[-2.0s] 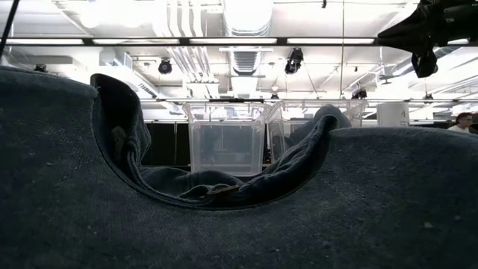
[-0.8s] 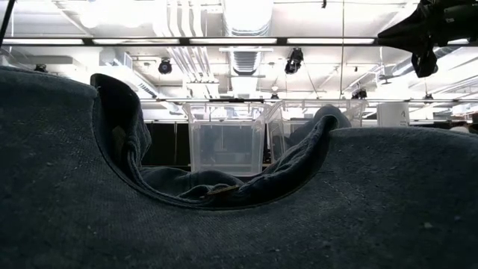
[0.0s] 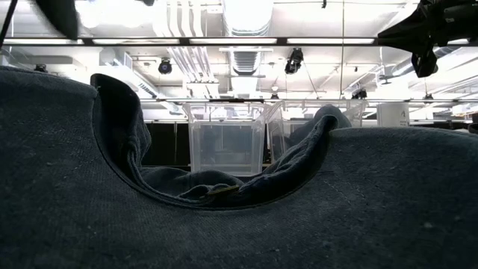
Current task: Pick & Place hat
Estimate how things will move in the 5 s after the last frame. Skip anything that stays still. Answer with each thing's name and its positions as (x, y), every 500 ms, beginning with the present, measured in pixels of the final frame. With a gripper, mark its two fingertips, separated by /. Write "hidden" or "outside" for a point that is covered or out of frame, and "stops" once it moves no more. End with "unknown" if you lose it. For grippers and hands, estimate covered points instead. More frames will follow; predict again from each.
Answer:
blue denim cap: (232, 183) (232, 183) (232, 183) (232, 183) (232, 183) (224, 186) (249, 131) (264, 25) (262, 2) (254, 3) (232, 6)
robot's left gripper: (85, 7)/outside (60, 24)/(140, 1) (30, 33)/(109, 19) (29, 99)/(110, 80) (46, 139)/(112, 120) (103, 146)/(108, 144) (208, 46)/(209, 46) outside outside outside outside
robot's right gripper: (378, 37)/(377, 41) (378, 37)/(377, 41) (378, 37)/(377, 41) (378, 37)/(377, 41) (378, 37)/(377, 41) (378, 37)/(377, 41) (378, 37)/(377, 41) (378, 37)/(377, 41) (378, 36)/(377, 40) (378, 11)/(377, 15) (352, 2)/(348, 13)

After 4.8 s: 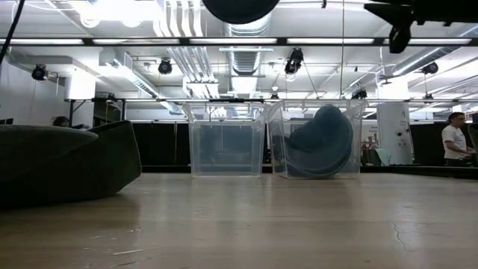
blue denim cap: (240, 4) (220, 9) (225, 12) (224, 14) (223, 17) (226, 18) (228, 19) (230, 19) (235, 18) hidden hidden
robot's left gripper: outside outside (197, 5)/(198, 5) (196, 9)/(197, 9) (197, 10)/(197, 10) (199, 10)/(199, 10) (199, 10)/(201, 8) (198, 10)/(201, 8) (189, 11)/(201, 6) (161, 11)/(171, 4) (151, 40)/(160, 34)
robot's right gripper: outside/(364, 6) outside/(329, 11) outside/(288, 3) outside/(260, 3) outside/(242, 7) (241, 9)/(241, 9) (243, 11)/(243, 11) (244, 11)/(244, 11) (245, 12)/(245, 12) outside outside

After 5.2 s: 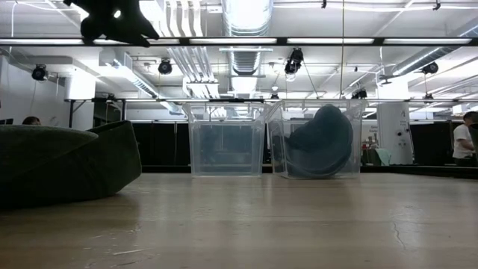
blue denim cap: hidden hidden hidden (298, 82) (312, 102) (314, 110) (315, 117) (316, 121) (316, 125) (317, 132) (317, 134)
robot's right gripper: outside outside (281, 49)/(282, 49) (311, 74)/(311, 74) (321, 96)/(322, 96) (323, 102)/(324, 103) (318, 96)/(325, 101) (330, 84)/(336, 87) (325, 82)/(328, 83) (322, 113)/(323, 113) (322, 122)/(323, 122)

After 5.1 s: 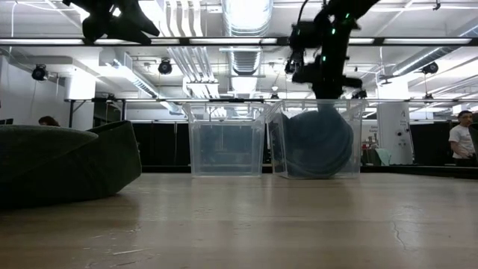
blue denim cap: (317, 134) (324, 103) (317, 121) (319, 130) (319, 134) (319, 132) (319, 132) (319, 132) (319, 132) (324, 119) (320, 133)
robot's right gripper: (321, 116)/(322, 116) (329, 64)/(330, 64) (310, 82)/(311, 82) (311, 108)/(312, 108) (315, 116)/(320, 116) (311, 102)/(319, 104) (319, 80)/(325, 81) (321, 107)/(323, 107) (320, 121)/(321, 121) (323, 82)/(324, 82) (318, 110)/(319, 110)

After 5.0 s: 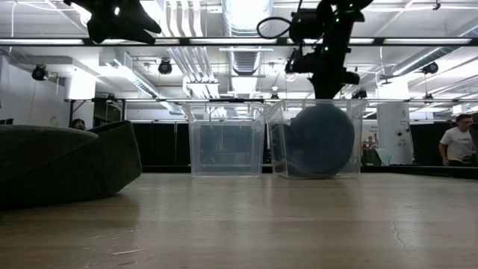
robot's right gripper: (319, 109)/(320, 109) (317, 120)/(318, 120) (315, 116)/(316, 116) (310, 114)/(313, 114) (307, 105)/(316, 107) (331, 47)/(338, 57) outside outside outside outside outside

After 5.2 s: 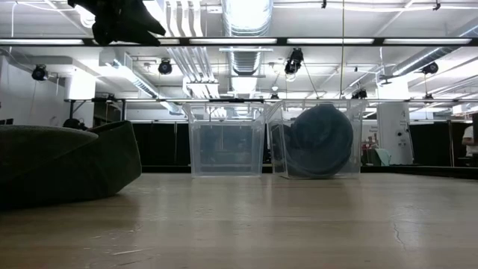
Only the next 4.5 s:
dark green cap: (477, 139) (472, 142) (469, 147) (469, 146) (469, 143) (463, 142) (451, 155) (444, 158) (445, 153) (427, 154)

